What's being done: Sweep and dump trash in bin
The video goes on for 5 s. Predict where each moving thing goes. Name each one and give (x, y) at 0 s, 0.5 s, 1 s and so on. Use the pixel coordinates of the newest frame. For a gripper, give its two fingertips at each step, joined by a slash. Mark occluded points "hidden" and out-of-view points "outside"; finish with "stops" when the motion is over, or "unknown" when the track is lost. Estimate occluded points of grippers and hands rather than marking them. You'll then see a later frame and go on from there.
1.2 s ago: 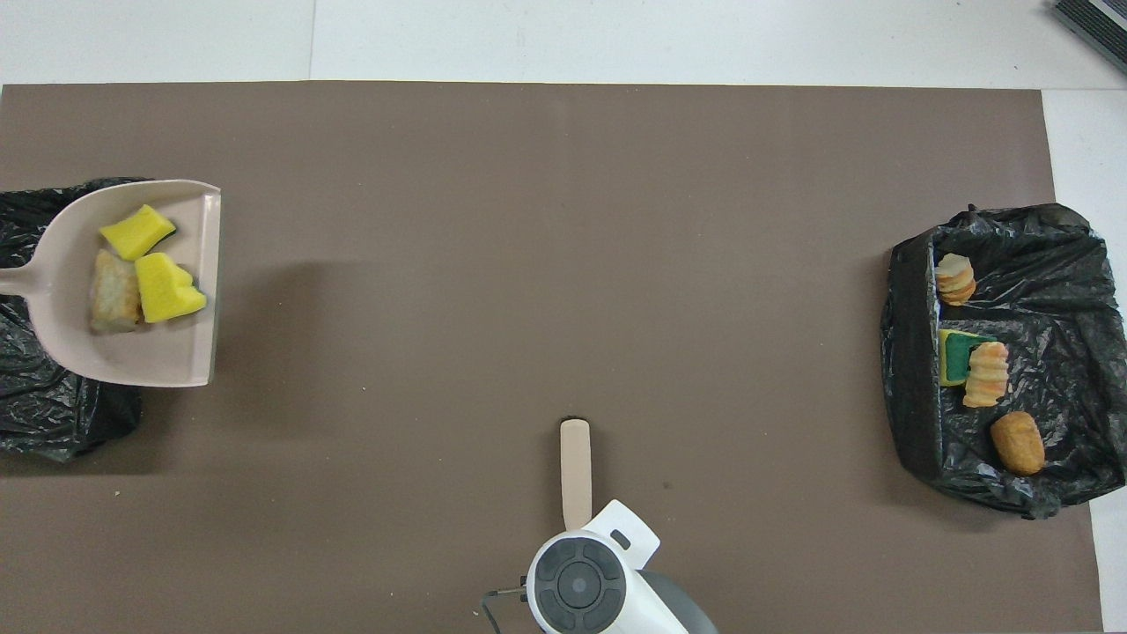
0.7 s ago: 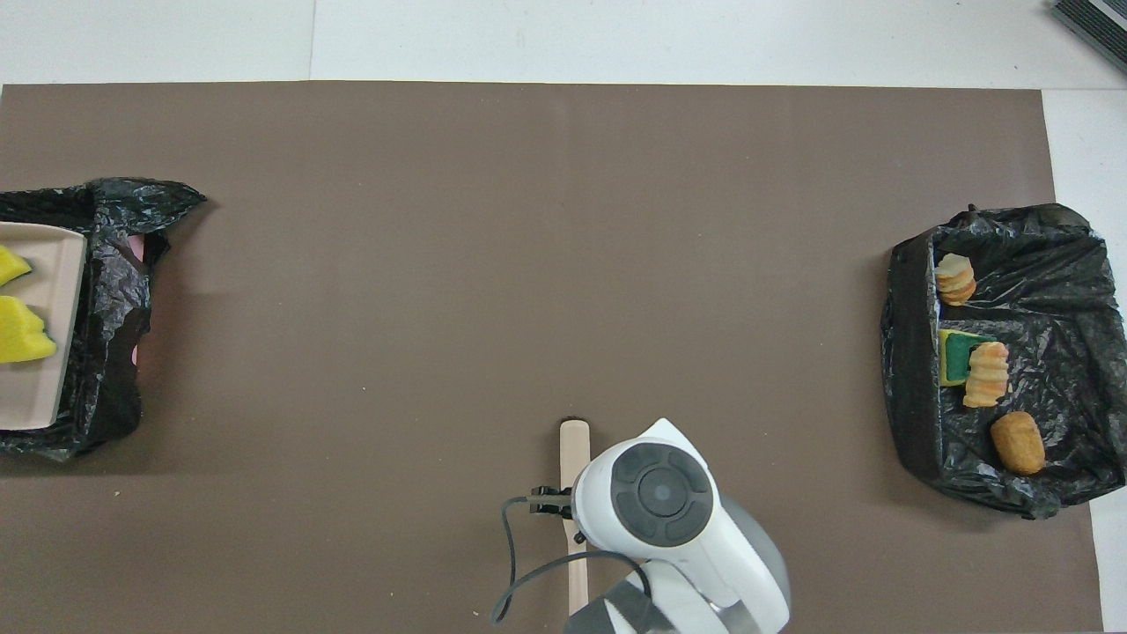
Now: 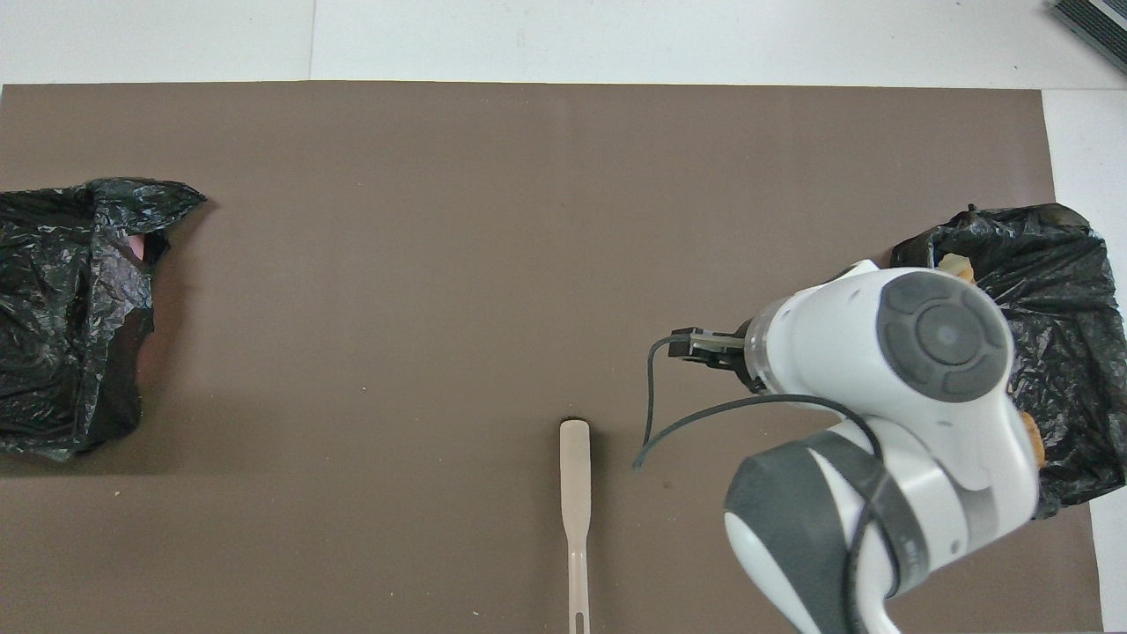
beige dustpan: hidden hidden hidden hidden (69, 246) (221, 240) (387, 247) (508, 257) (534, 257) stops
robot's left gripper: outside outside outside outside outside (219, 324)/(191, 324) (411, 329)/(386, 333) (550, 337)/(528, 342) (568, 331)/(547, 336) (577, 316)/(521, 331) (473, 275)/(404, 289)
robot's right gripper: (774, 361)/(697, 346) (914, 308)/(828, 291) (1072, 297)/(974, 284) (1121, 310)/(1020, 295) (1110, 326)/(1008, 314) outside/(1031, 335) outside/(1018, 336) stops

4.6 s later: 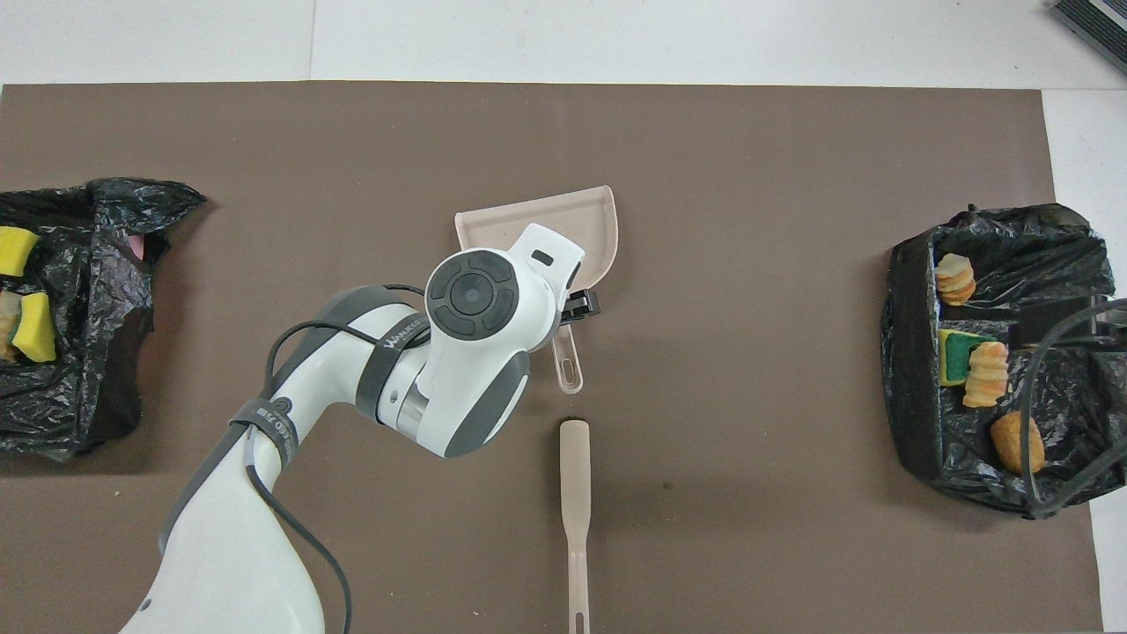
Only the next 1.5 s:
robot's left gripper: (570, 307)/(508, 325) (445, 271)/(374, 282) (257, 280)/(178, 275) (183, 307)/(93, 297)

